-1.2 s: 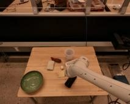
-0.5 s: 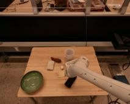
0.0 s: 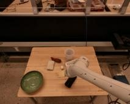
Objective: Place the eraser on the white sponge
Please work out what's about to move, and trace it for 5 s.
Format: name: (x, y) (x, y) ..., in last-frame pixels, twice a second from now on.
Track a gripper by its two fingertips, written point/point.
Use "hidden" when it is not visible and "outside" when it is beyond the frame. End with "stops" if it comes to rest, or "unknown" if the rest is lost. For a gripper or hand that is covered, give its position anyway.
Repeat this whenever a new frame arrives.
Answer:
black eraser: (71, 81) (71, 81) (71, 81) (71, 81) (71, 81) (71, 81) (71, 81) (71, 81) (70, 79) (66, 73) (61, 68)
robot's right gripper: (72, 74)/(59, 76) (72, 74)/(59, 76) (72, 74)/(59, 76) (73, 75)/(59, 76) (78, 76)/(64, 76) (78, 74)/(65, 73) (80, 80)/(66, 79) (77, 82)/(67, 80) (72, 79)/(69, 79) (65, 73)/(65, 73) (59, 66)/(58, 66)

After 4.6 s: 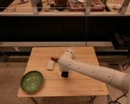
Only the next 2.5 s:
black eraser: (66, 71) (60, 67) (56, 65) (52, 64) (51, 64) (51, 65)
robot's right gripper: (64, 70)/(63, 70) (58, 66)/(57, 66) (53, 65)/(53, 65) (51, 64)/(48, 64) (53, 62)/(44, 63) (55, 63)/(43, 65)

